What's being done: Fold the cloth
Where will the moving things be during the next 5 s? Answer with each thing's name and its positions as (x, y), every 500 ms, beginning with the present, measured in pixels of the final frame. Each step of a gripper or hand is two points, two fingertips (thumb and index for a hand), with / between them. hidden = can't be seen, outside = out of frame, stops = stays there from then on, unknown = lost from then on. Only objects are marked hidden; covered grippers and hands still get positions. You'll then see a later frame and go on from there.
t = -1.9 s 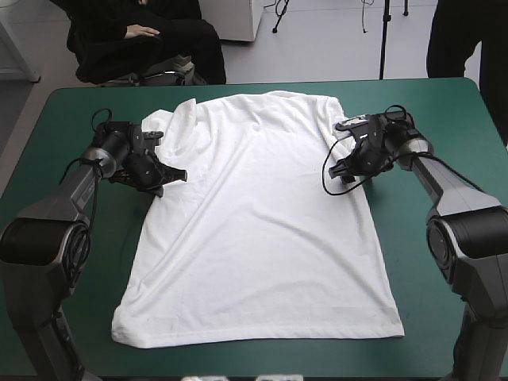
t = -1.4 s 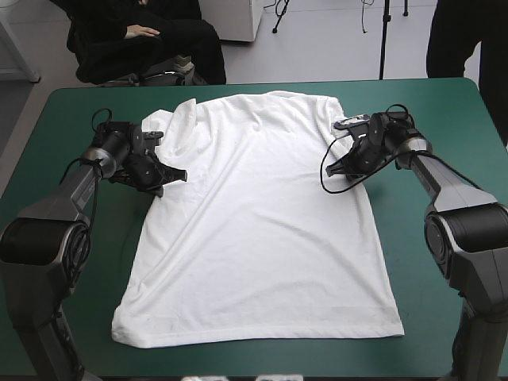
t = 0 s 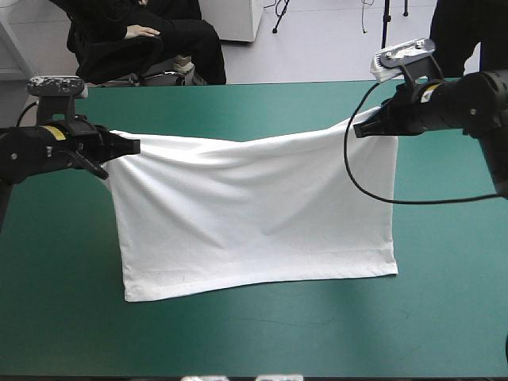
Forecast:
white T-shirt: (254, 202) (262, 196) (260, 188) (259, 147) (261, 133) (264, 171) (263, 200) (262, 219) (262, 224) stops
left gripper: (111, 144)/(109, 146) (104, 146)/(102, 151) (104, 108)/(102, 113) (134, 69)/(131, 73) (151, 104)/(149, 106) (155, 195)/(152, 195) (149, 255)/(147, 255) (144, 284)/(141, 284) (145, 282)/(134, 280) (139, 235)/(128, 245) (131, 178)/(124, 202)
right gripper: (379, 117)/(381, 115) (418, 121)/(419, 116) (418, 105)/(419, 100) (389, 79)/(390, 75) (377, 104)/(379, 101) (375, 183)/(377, 181) (381, 238)/(383, 237) (387, 267)/(389, 265) (382, 266)/(395, 261) (383, 242)/(392, 231) (388, 213)/(387, 196)

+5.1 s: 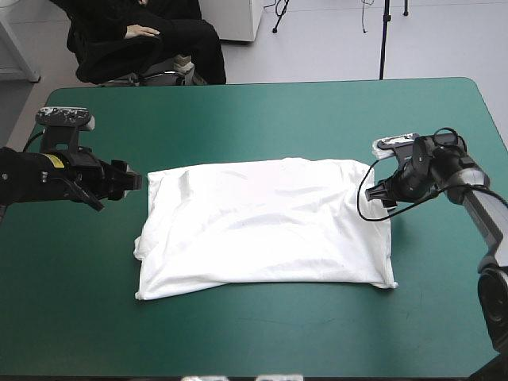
left gripper: (129, 168)/(123, 195) (129, 168)/(122, 196) (128, 168)/(122, 196) (127, 168)/(121, 196) (117, 183)/(109, 211) (113, 214)/(103, 243) (139, 265)/(133, 290) (150, 274)/(144, 291) (155, 280)/(150, 288) (159, 284)/(155, 286) (159, 284)/(155, 286)
right gripper: (388, 209)/(387, 190) (383, 200)/(383, 189) (378, 191)/(379, 188) (357, 199)/(359, 197) (366, 195)/(364, 187) (396, 191)/(389, 171) (422, 218)/(413, 188) (419, 229)/(410, 198) (405, 262)/(396, 234) (391, 285)/(383, 261) (379, 286)/(375, 265)

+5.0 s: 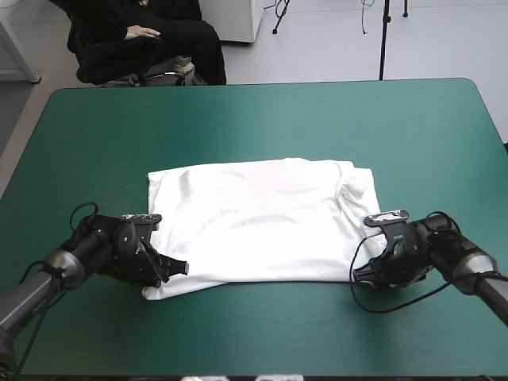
white T-shirt: (262, 225) (262, 225) (257, 220) (256, 217) (257, 209) (259, 197) stops
left gripper: (159, 284)/(155, 286) (158, 284)/(155, 286) (140, 259)/(138, 260) (139, 243)/(136, 244) (143, 214)/(141, 216) (156, 185)/(153, 186) (166, 186)/(158, 187) (173, 184)/(158, 185) (196, 185)/(187, 186) (220, 186)/(216, 188) (252, 195)/(248, 196)
right gripper: (378, 286)/(375, 265) (375, 280)/(375, 277) (382, 248)/(383, 245) (382, 234)/(382, 231) (375, 205)/(377, 201) (359, 167)/(361, 164) (347, 168)/(351, 163) (352, 171)/(358, 159) (380, 165)/(381, 145) (409, 159)/(404, 132) (409, 162)/(403, 135)

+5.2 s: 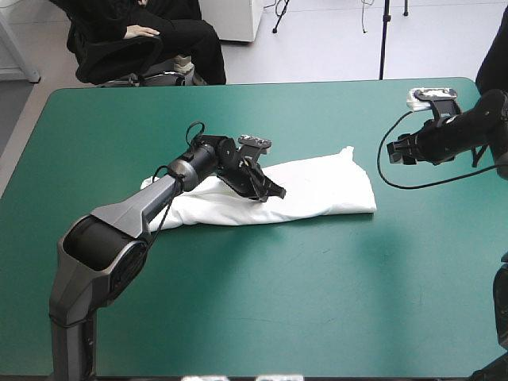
white T-shirt: (260, 194) (260, 194) (260, 194) (260, 194) (258, 191) (256, 185) (242, 183) (218, 186) (201, 190) (199, 197) (196, 202)
left gripper: (264, 199)/(261, 199) (264, 199)/(261, 199) (264, 199)/(261, 199) (264, 199)/(261, 199) (250, 195)/(247, 195) (229, 189)/(225, 188) (217, 186)/(214, 185) outside outside outside outside
right gripper: (408, 164)/(402, 137) (379, 174)/(381, 152) (355, 186)/(361, 166) (346, 191)/(351, 181) (344, 178)/(346, 174) (341, 158)/(343, 154) (305, 150)/(306, 146) (237, 161)/(239, 157) (208, 170)/(210, 165) (242, 154)/(244, 143) (270, 143)/(273, 127)
human hand: (154, 35)/(160, 33) (154, 35)/(160, 33) (154, 35)/(160, 33) (154, 35)/(160, 33) (154, 35)/(160, 33) (154, 35)/(160, 33) (154, 35)/(160, 33) (154, 35)/(160, 33) (156, 36)/(160, 35) (163, 38)/(163, 42) (170, 40)/(167, 48)

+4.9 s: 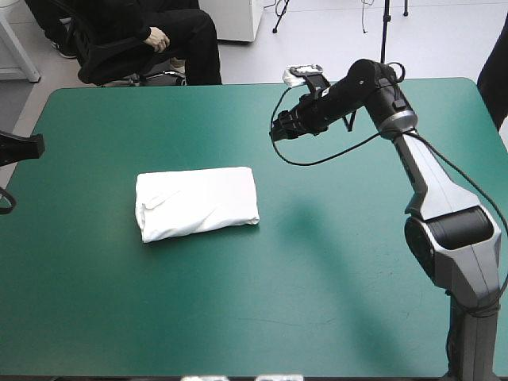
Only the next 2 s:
white T-shirt: (196, 202) (195, 203) (194, 204) (208, 201) (267, 191)
right gripper: (272, 140)/(275, 124) (258, 163)/(261, 151) (245, 186)/(247, 178) (249, 202)/(251, 197) (308, 195)/(311, 192)
human hand: (168, 40)/(165, 48) (178, 34)/(177, 42) (188, 28)/(189, 36) (211, 25)/(212, 32) (272, 31)/(266, 38)

